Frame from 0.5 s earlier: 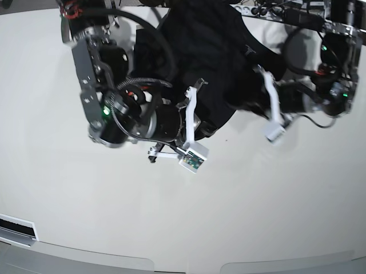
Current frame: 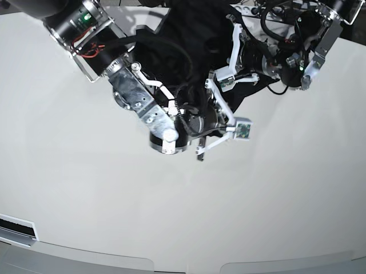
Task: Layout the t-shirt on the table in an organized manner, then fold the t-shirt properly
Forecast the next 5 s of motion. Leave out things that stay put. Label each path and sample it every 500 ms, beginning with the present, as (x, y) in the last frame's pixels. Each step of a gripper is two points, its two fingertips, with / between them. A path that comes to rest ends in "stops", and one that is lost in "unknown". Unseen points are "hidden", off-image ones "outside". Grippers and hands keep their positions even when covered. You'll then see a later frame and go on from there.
black t-shirt: (203, 67) (203, 67) (203, 67) (203, 67) (203, 67) (205, 87) (208, 117) (210, 128) (212, 128) (200, 120) (196, 118)
robot's left gripper: (208, 47)/(208, 47) (207, 44)/(207, 43) (203, 32)/(203, 31) (202, 30)/(202, 29) (209, 26)/(209, 26) (208, 52)/(208, 52) (232, 130)/(232, 130) (252, 192)/(252, 192) (274, 177)/(274, 177) (270, 133)/(270, 133) (269, 138)/(269, 138)
robot's right gripper: (231, 114)/(231, 115) (221, 139)/(221, 140) (185, 142)/(185, 142) (217, 138)/(217, 139) (202, 127)/(202, 128) (189, 122)/(189, 123) (170, 116)/(169, 117) (146, 153)/(146, 153) (167, 121)/(167, 121) (158, 79)/(157, 80) (149, 100)/(149, 100)

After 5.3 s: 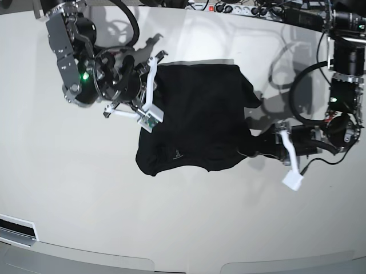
black t-shirt: (196, 118) (196, 117) (196, 116) (195, 115) (192, 112) stops
robot's left gripper: (248, 149)/(248, 149) (214, 117)/(213, 117) (229, 113)/(229, 113) (226, 144)/(226, 144) (261, 166)/(261, 166) (272, 143)/(272, 143) (260, 80)/(260, 79) (269, 5)/(268, 5) outside outside outside
robot's right gripper: (167, 92)/(166, 92) (163, 77)/(163, 78) (132, 84)/(131, 84) (134, 106)/(133, 107) (153, 66)/(153, 66) (154, 92)/(153, 93) (132, 70)/(132, 71) (107, 9)/(107, 9) outside outside outside

